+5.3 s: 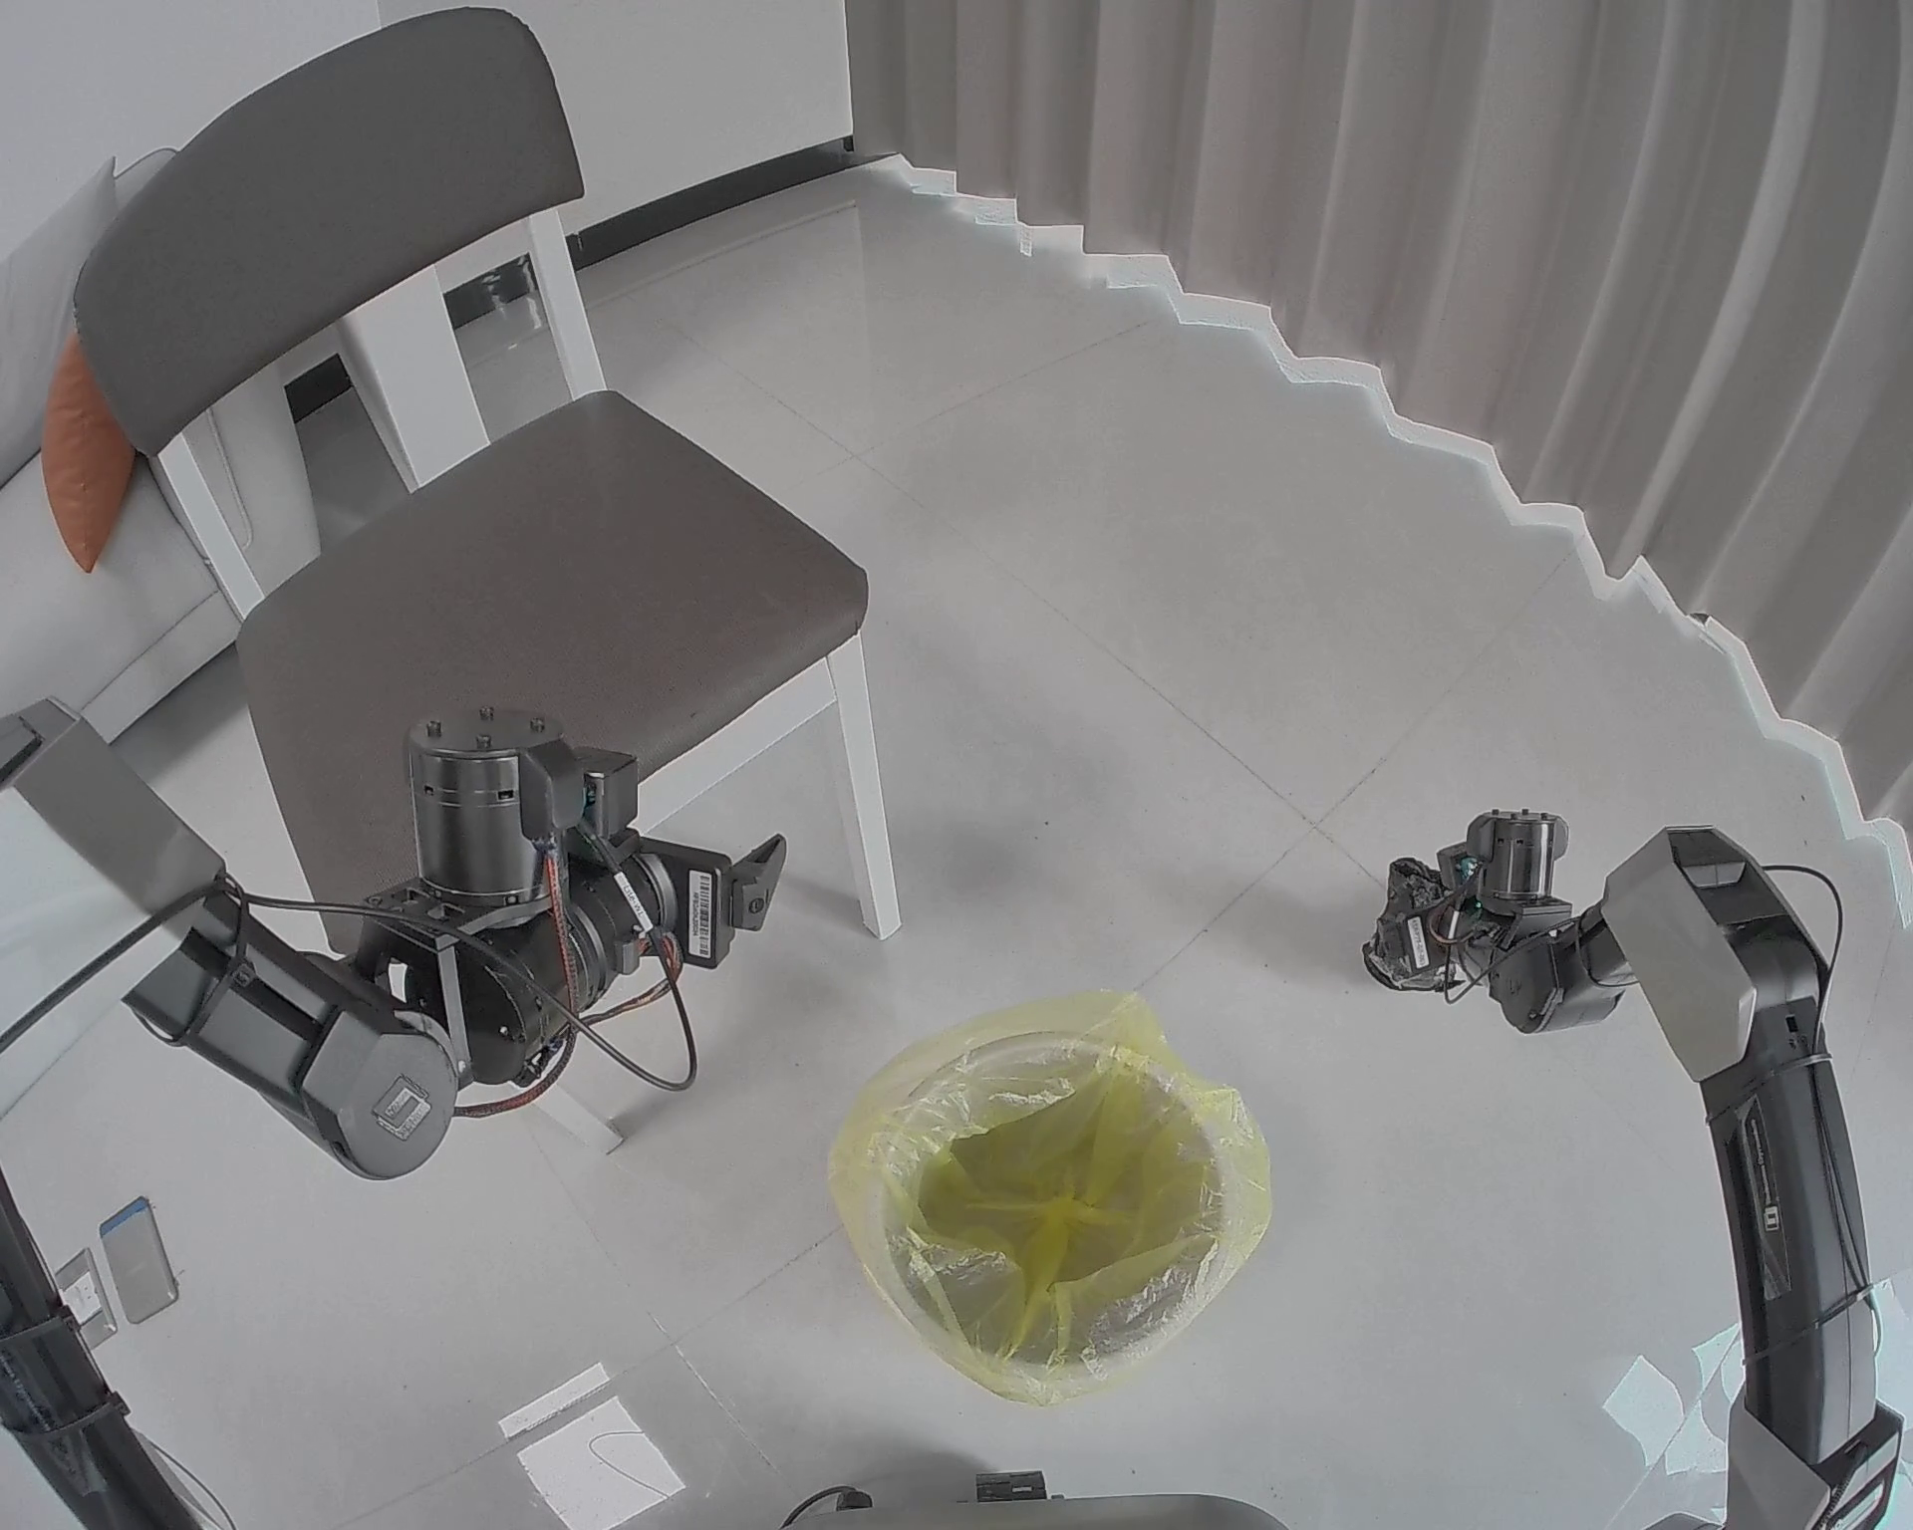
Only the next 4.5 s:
crumpled black trash: [1420, 926] [1420, 929] [1420, 953] [1339, 919] [1258, 884] [1139, 1042] [1100, 1187] [1090, 1243] [1070, 1206] [1072, 1201]
robot's left gripper: [615, 815]/[773, 851] [611, 815]/[770, 851] [613, 804]/[772, 842] [632, 863]/[787, 911] [678, 937]/[828, 996] [703, 943]/[850, 1007] [705, 943]/[852, 1008] [714, 945]/[860, 1011] stops
robot's right gripper: [1392, 918]/[1486, 888] [1434, 919]/[1449, 914] [1438, 937]/[1443, 935] [1445, 864]/[1451, 863] [1300, 851]/[1307, 848] [1171, 1021]/[1178, 1016] [1123, 1160]/[1130, 1154] [1126, 1238]/[1133, 1232] [1082, 1162]/[1088, 1157] [1075, 1170]/[1081, 1165]

